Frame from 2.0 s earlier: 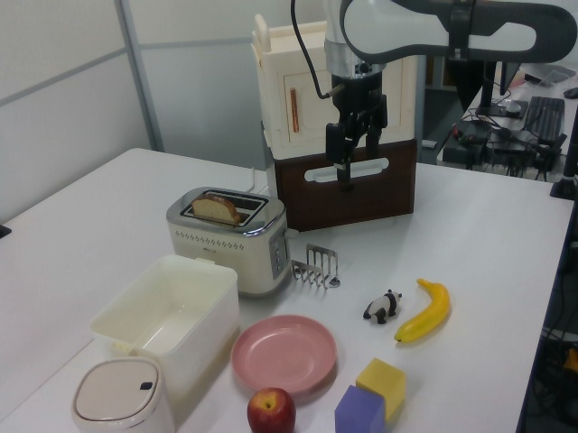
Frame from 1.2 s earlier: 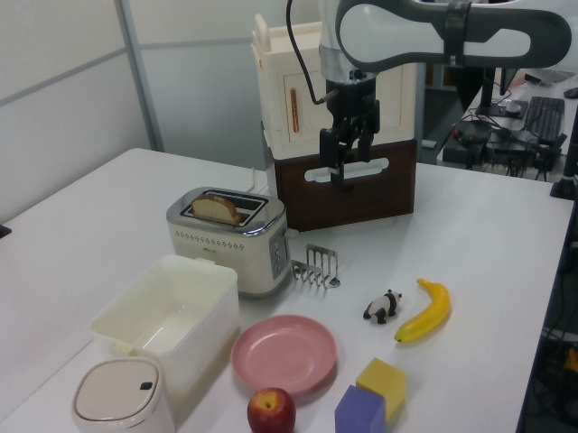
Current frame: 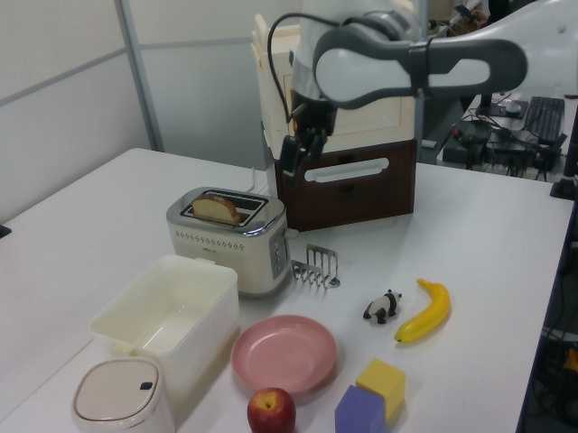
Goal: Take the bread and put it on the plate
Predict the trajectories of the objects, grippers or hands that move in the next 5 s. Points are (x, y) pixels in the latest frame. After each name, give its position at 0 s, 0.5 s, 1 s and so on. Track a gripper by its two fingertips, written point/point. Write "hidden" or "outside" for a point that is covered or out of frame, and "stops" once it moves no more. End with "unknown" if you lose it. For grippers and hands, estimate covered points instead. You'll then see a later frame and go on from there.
slice of bread: (219, 226) (219, 226) (219, 226) (219, 226) (219, 226) (219, 226) (221, 224) (221, 216) (233, 182) (257, 185) (280, 235)
gripper: (314, 160)/(291, 183) (285, 166)/(262, 190) (266, 175)/(241, 198) (249, 176)/(226, 201) (241, 183)/(220, 210) (235, 188)/(214, 215) (230, 199)/(223, 207) (228, 198)/(225, 201) (234, 162)/(231, 164) (269, 153)/(267, 156) (275, 215)/(273, 218)

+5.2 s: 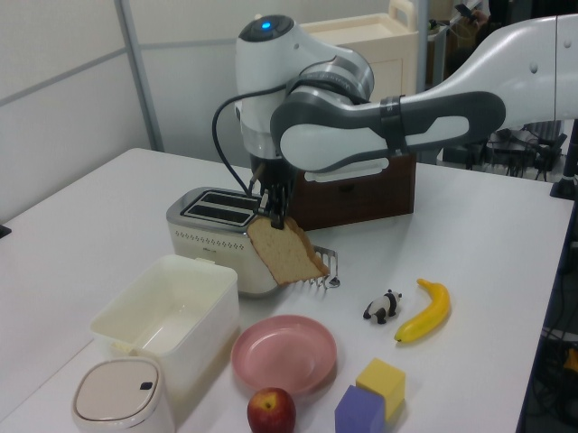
slice of bread: (287, 252) (293, 280) (294, 289) (295, 290) (296, 290) (297, 294) (290, 337) (285, 362) stops
gripper: (280, 222)/(278, 226) (282, 252)/(281, 255) (283, 264)/(281, 268) (283, 264)/(282, 268) (284, 266)/(283, 270) (285, 269)/(284, 275) (288, 254)/(279, 286) (290, 242)/(278, 282) (348, 141)/(321, 170) (373, 131)/(342, 153) (369, 137)/(338, 154)

